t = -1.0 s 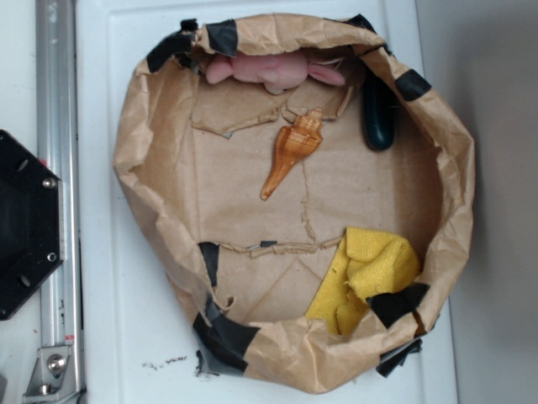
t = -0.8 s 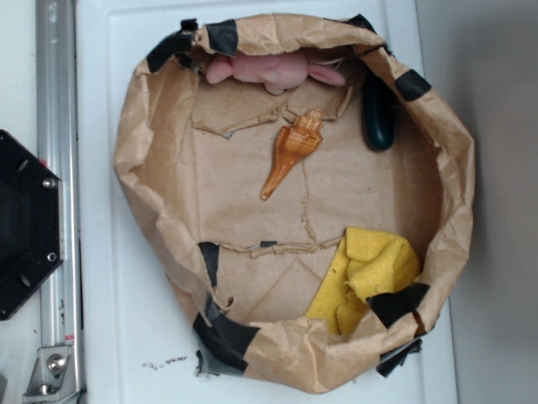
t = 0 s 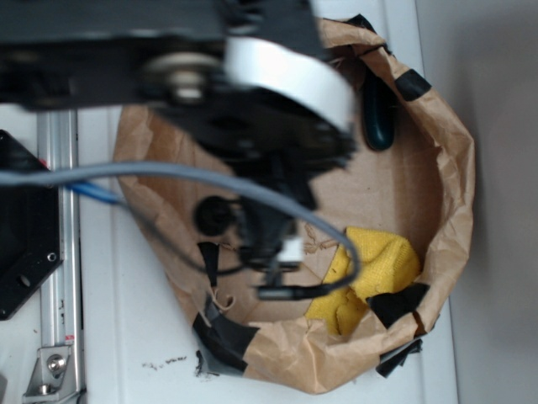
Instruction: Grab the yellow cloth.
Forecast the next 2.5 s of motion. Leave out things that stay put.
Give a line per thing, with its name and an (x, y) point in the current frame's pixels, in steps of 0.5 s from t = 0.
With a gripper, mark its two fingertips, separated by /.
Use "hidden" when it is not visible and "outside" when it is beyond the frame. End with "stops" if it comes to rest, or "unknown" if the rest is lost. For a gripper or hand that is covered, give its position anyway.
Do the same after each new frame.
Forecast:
yellow cloth: (364, 279) (364, 279) (363, 294) (362, 286) (360, 278) (359, 271)
black robot gripper: (256, 221)/(300, 205) (331, 256)/(379, 250) (351, 284)/(385, 274) (348, 273)/(379, 264) (346, 263)/(372, 253) (345, 254)/(367, 245)

